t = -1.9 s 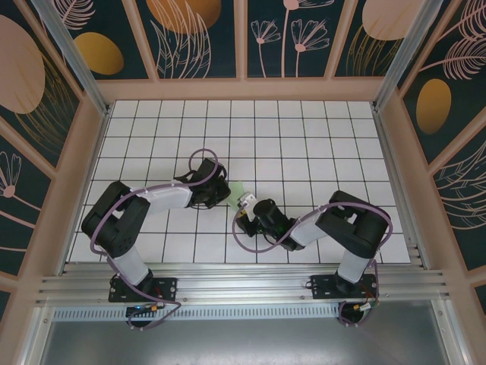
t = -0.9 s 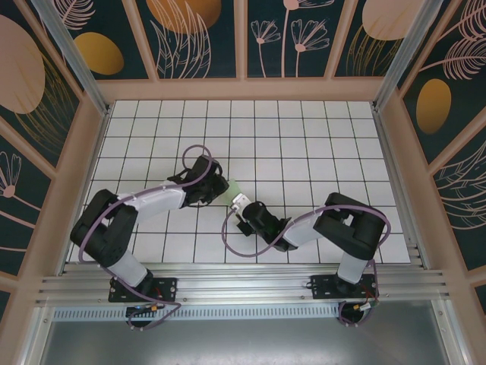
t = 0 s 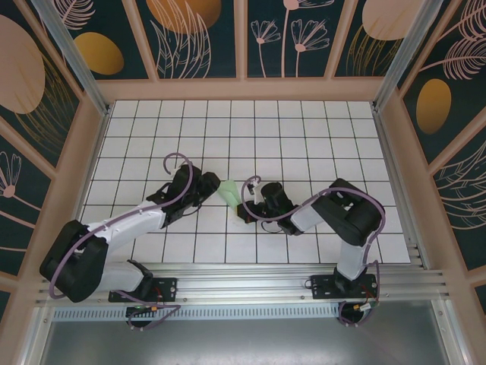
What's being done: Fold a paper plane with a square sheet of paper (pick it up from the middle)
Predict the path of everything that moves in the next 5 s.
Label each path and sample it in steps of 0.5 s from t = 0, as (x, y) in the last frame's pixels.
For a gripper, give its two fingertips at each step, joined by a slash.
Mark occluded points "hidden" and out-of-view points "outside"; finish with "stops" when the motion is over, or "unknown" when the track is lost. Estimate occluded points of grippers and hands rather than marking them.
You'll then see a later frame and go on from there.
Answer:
robot's left gripper: (207, 188)/(216, 180) (219, 190)/(226, 183) (229, 190)/(235, 184) (232, 191)/(238, 186) (231, 195)/(237, 189) stops
robot's right gripper: (236, 208)/(237, 208) (238, 207)/(238, 207) (238, 207)/(239, 207) (238, 206)/(239, 206) (238, 207)/(239, 207) (240, 208)/(242, 209) (241, 212)/(242, 212) (241, 214)/(243, 214) (242, 214)/(242, 214) (242, 217)/(242, 217) (243, 218)/(245, 219)

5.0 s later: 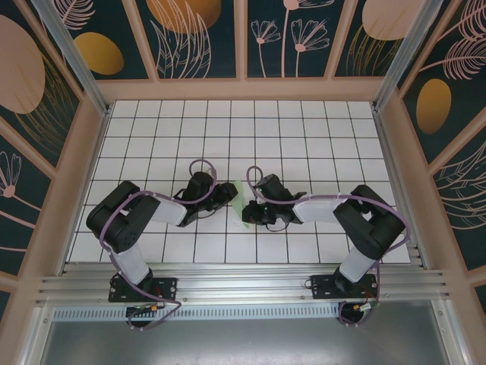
robot's left gripper: (231, 195)/(236, 191) (231, 195)/(236, 191) (231, 195)/(236, 191) (231, 195)/(236, 191) (231, 195)/(237, 191) (233, 187)/(240, 182) (236, 190)/(243, 185) (233, 193)/(241, 190) (228, 187)/(237, 184) (213, 173)/(223, 168) (233, 187)/(236, 186)

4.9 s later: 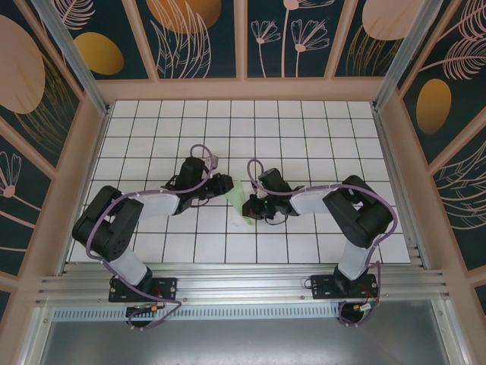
green folded paper: (238, 198) (238, 198) (238, 198) (238, 200) (242, 208) (242, 209) (242, 207) (242, 207) (242, 207) (240, 210) (235, 219)
robot's left gripper: (230, 183)/(233, 182) (231, 193)/(233, 193) (231, 193)/(233, 193) (231, 193)/(233, 192) (231, 193)/(233, 192) (231, 193)/(233, 192) (220, 180)/(233, 175) (226, 191)/(246, 185) (228, 201)/(245, 199) (228, 204)/(230, 204) (222, 210)/(222, 209)
robot's right gripper: (243, 214)/(243, 214) (242, 213)/(243, 213) (232, 202)/(232, 202) (235, 207)/(235, 207) (241, 217)/(241, 217) (239, 221)/(240, 222) (256, 193)/(262, 194) (263, 197)/(271, 199) (272, 203)/(279, 206) (261, 201)/(268, 204) (242, 210)/(249, 212)

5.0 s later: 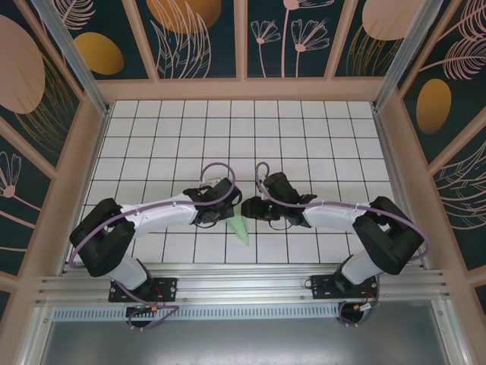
green folded paper: (235, 219) (235, 217) (235, 217) (235, 217) (237, 216) (238, 215) (238, 213) (242, 200) (251, 189) (251, 188) (248, 184)
robot's left gripper: (222, 209)/(222, 209) (224, 206)/(224, 206) (223, 207)/(223, 207) (222, 207)/(223, 207) (221, 207)/(222, 207) (221, 207)/(222, 207) (221, 207)/(222, 206) (214, 196)/(225, 192) (196, 198)/(207, 192) stops
robot's right gripper: (242, 210)/(249, 211) (242, 222)/(249, 222) (241, 210)/(250, 211) (237, 212)/(246, 213) (237, 212)/(248, 213) (236, 218)/(247, 218) (234, 223)/(240, 222) (242, 205)/(243, 205) (251, 194)/(254, 194) stops

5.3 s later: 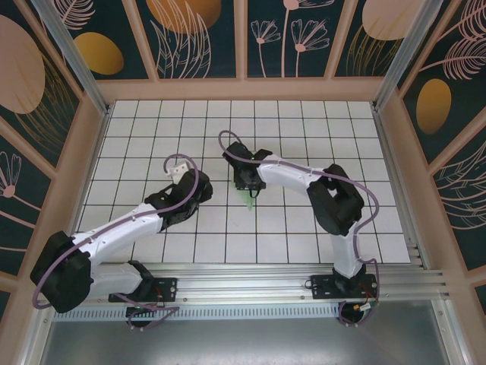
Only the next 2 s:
robot's left gripper: (193, 189)/(205, 184) (165, 177)/(180, 169) (112, 186)/(135, 170) (120, 175)/(146, 164) (121, 173)/(148, 164)
robot's right gripper: (245, 184)/(253, 184) (272, 142)/(294, 146) (334, 170)/(359, 178) (331, 166)/(355, 170) (329, 162)/(355, 166)

